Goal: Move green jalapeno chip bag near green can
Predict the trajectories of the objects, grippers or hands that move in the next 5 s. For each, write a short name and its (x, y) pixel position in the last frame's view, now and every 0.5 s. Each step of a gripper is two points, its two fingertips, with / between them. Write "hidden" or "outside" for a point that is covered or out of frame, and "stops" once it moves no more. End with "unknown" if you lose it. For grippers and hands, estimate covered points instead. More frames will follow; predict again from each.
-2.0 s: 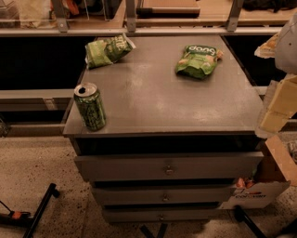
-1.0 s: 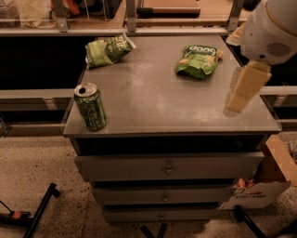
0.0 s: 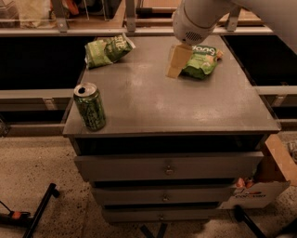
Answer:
robot gripper: (170, 78)/(173, 17) (169, 78)/(172, 16) (159, 75)/(160, 16) (144, 71)/(146, 18) (135, 68)/(140, 20) (131, 65)/(138, 22) (128, 62)/(137, 25) (127, 55)/(132, 35) (128, 50)/(129, 42) stops

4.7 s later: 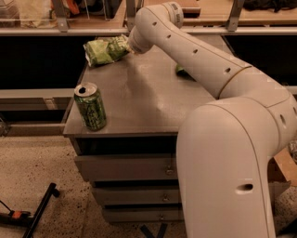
robot gripper: (128, 48)/(129, 46) (128, 49)/(130, 43) (129, 52)/(132, 39) (129, 53)/(132, 37) (128, 50)/(131, 40) (127, 51)/(131, 40) (125, 59)/(134, 29) (126, 54)/(132, 34) (127, 49)/(130, 40) (128, 45)/(129, 43) (134, 46)/(135, 43)

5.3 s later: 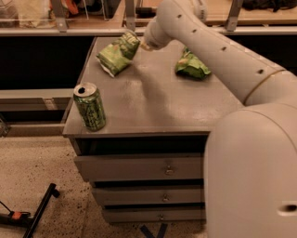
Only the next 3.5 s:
green jalapeno chip bag: (118, 54) (129, 59) (134, 63) (135, 69) (132, 73) (130, 77) (129, 79) (130, 92)
robot gripper: (140, 46)/(141, 43) (149, 46)/(150, 43) (153, 48)/(154, 46) (154, 52)/(155, 49) (152, 57)/(153, 53) (151, 60)/(152, 57) (149, 61)/(150, 58) (147, 81)/(158, 41)

